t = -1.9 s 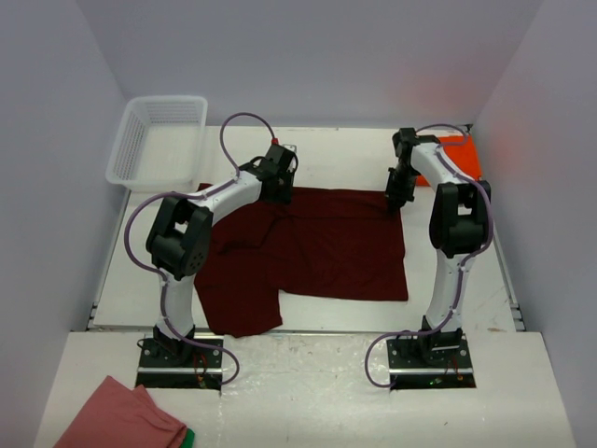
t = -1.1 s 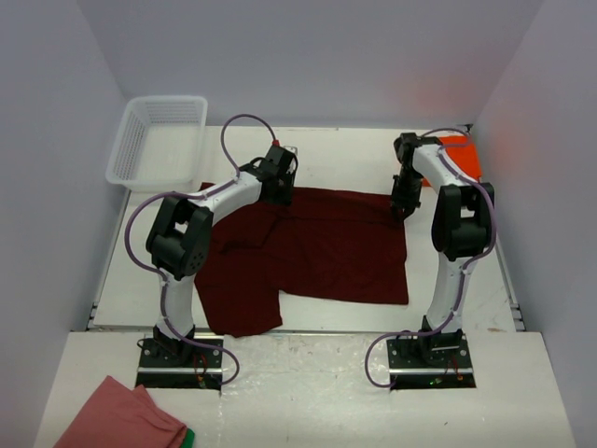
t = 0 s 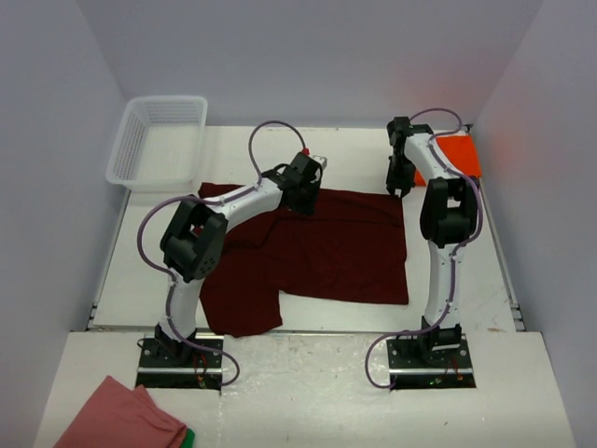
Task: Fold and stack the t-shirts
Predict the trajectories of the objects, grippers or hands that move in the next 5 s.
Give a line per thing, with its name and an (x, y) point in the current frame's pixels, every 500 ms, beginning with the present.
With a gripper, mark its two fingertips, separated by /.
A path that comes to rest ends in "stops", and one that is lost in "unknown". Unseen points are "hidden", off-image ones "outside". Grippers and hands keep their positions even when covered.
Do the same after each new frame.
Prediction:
dark red t-shirt: (292, 252) (292, 252) (292, 252) (292, 252) (289, 248) (284, 241) (285, 238) (288, 235) stops
robot's left gripper: (311, 212)/(311, 212) (265, 216)/(273, 216) (249, 205)/(249, 205) (242, 195)/(242, 195) (244, 183)/(244, 183) (246, 174)/(246, 174) (244, 173)/(244, 173) (243, 173)/(243, 173) (240, 177)/(240, 177) (249, 207)/(249, 207) (245, 215)/(245, 215)
robot's right gripper: (395, 198)/(400, 199) (363, 181)/(363, 181) (339, 230)/(339, 230) (336, 245)/(336, 245) (330, 264)/(330, 264) (321, 256)/(321, 256) (330, 252)/(330, 252) (349, 246)/(349, 246) (337, 228)/(337, 228) (345, 231)/(345, 231) (348, 241)/(348, 241)

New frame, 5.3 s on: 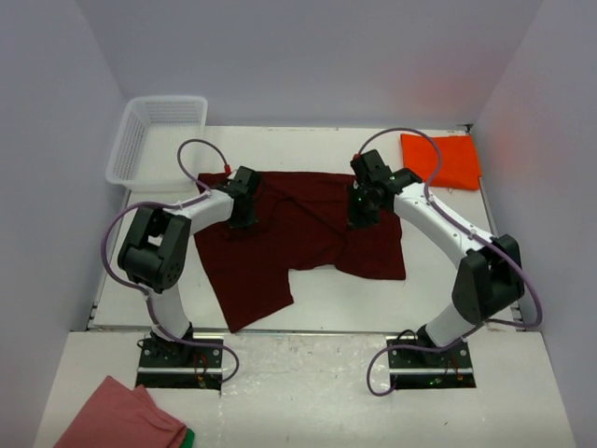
robot's left gripper: (245, 226)/(245, 226) (242, 220)/(244, 220) (237, 214)/(241, 214) (237, 209)/(241, 209) (227, 199)/(231, 199) (229, 188)/(232, 188) (229, 188)/(234, 188) (227, 194)/(241, 191) (269, 225)/(279, 226) (292, 227)/(303, 229) (289, 225)/(300, 228)
robot's right gripper: (349, 229)/(349, 229) (367, 227)/(367, 227) (358, 236)/(358, 236) (354, 245)/(354, 245) (355, 237)/(355, 237) (357, 232)/(357, 232) (363, 229)/(363, 229) (363, 206)/(387, 209) (384, 243)/(404, 259) (389, 259)/(400, 278) (392, 258)/(400, 276)

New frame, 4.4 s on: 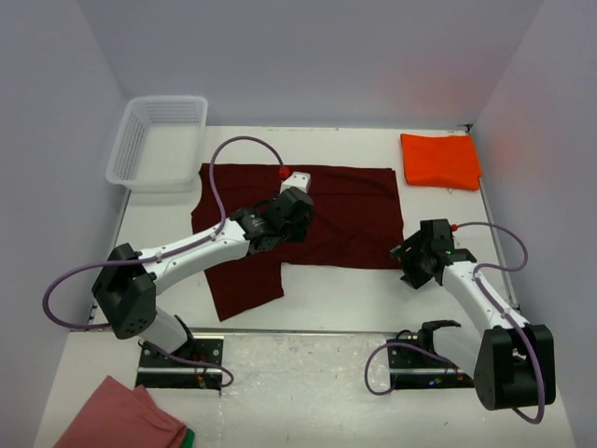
robot's left gripper: (293, 227)/(304, 229) (291, 225)/(301, 227) (286, 230)/(297, 232) (286, 235)/(296, 238) (279, 238)/(291, 241) (246, 271)/(258, 268) (215, 299)/(235, 290) (218, 310)/(235, 301) (231, 310)/(241, 305) (241, 305)/(241, 305) (239, 293)/(239, 293)
robot's right gripper: (388, 256)/(401, 275) (391, 259)/(400, 277) (397, 258)/(404, 272) (402, 265)/(405, 272) (403, 265)/(403, 265) (397, 257)/(397, 257) (393, 252)/(393, 252) (390, 252)/(390, 252) (392, 252)/(392, 252) (391, 252)/(391, 252) (394, 247)/(394, 247)

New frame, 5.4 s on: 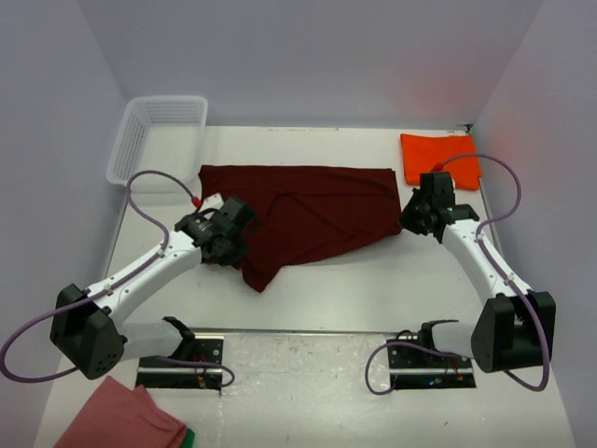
dark red t-shirt: (289, 217) (294, 205) (296, 199) (298, 195) (300, 192) (300, 191) (300, 191) (300, 191) (301, 197) (303, 210) (305, 223)
robot's left gripper: (238, 256)/(238, 256) (236, 201)/(236, 201) (227, 161)/(227, 161) (240, 165)/(240, 165) (233, 161)/(238, 159) (237, 151)/(242, 149) (243, 210)/(243, 210) (241, 208)/(241, 208) (234, 221)/(234, 221) (209, 241)/(209, 241) (208, 214)/(216, 209)
robot's right gripper: (399, 223)/(399, 223) (395, 199)/(395, 199) (393, 189)/(393, 189) (398, 187)/(398, 187) (395, 175)/(396, 175) (387, 164)/(407, 170) (365, 181)/(365, 181) (351, 196)/(351, 196) (350, 208)/(350, 208) (352, 235)/(352, 235) (347, 251)/(348, 252)

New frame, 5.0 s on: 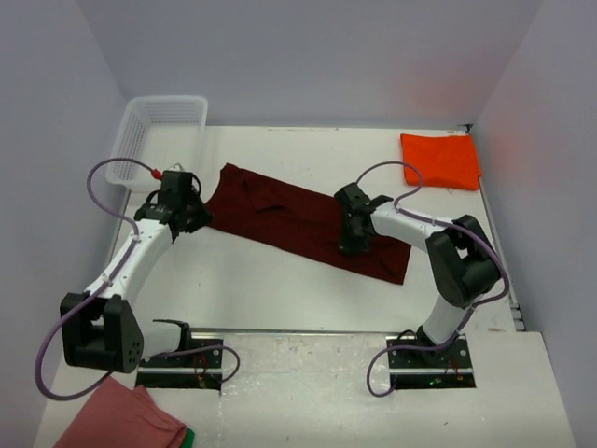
robot's left gripper: (206, 222)/(211, 220) (243, 211)/(251, 207) (255, 200)/(263, 196) (256, 202)/(264, 198) (253, 206)/(261, 201) (255, 207)/(263, 203) (259, 208)/(261, 207) (273, 191)/(273, 191) (275, 181)/(289, 177) (270, 176)/(282, 172) (276, 200)/(276, 200)
robot's right gripper: (346, 253)/(346, 253) (337, 205)/(354, 208) (350, 198)/(367, 200) (362, 203)/(378, 206) (360, 204)/(377, 207) (361, 205)/(377, 208) (361, 205)/(377, 208) (360, 208)/(376, 210) (358, 211)/(374, 214) (354, 211)/(368, 212) (353, 219)/(353, 219)

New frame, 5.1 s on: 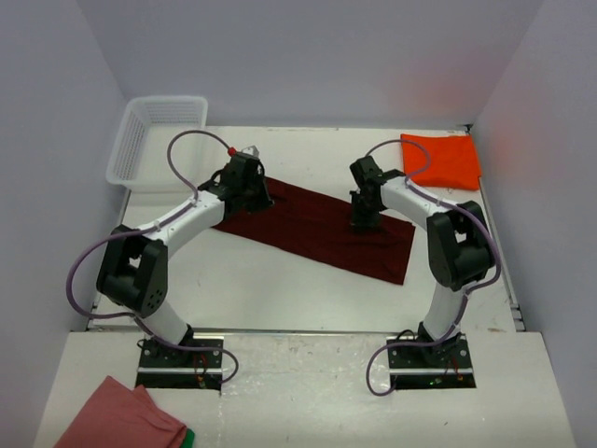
dark red t-shirt: (306, 223) (308, 222) (314, 234) (311, 238) (309, 237) (309, 237) (309, 237) (307, 234) (302, 223) (299, 220) (298, 220)
robot's left gripper: (273, 205)/(273, 205) (273, 220)/(273, 220) (286, 202)/(286, 202) (281, 199)/(281, 199) (265, 178)/(265, 178) (269, 223)/(269, 223) (280, 219)/(280, 219) (293, 229)/(293, 229) (286, 216)/(286, 216) (278, 218)/(278, 218) (278, 222)/(278, 222)
robot's right gripper: (355, 232)/(355, 232) (352, 245)/(352, 245) (323, 272)/(323, 272) (293, 282)/(293, 282) (312, 212)/(333, 211) (338, 252)/(338, 252) (335, 279)/(335, 279) (329, 279)/(329, 279) (322, 270)/(322, 270) (324, 254)/(325, 254) (318, 189)/(329, 190)

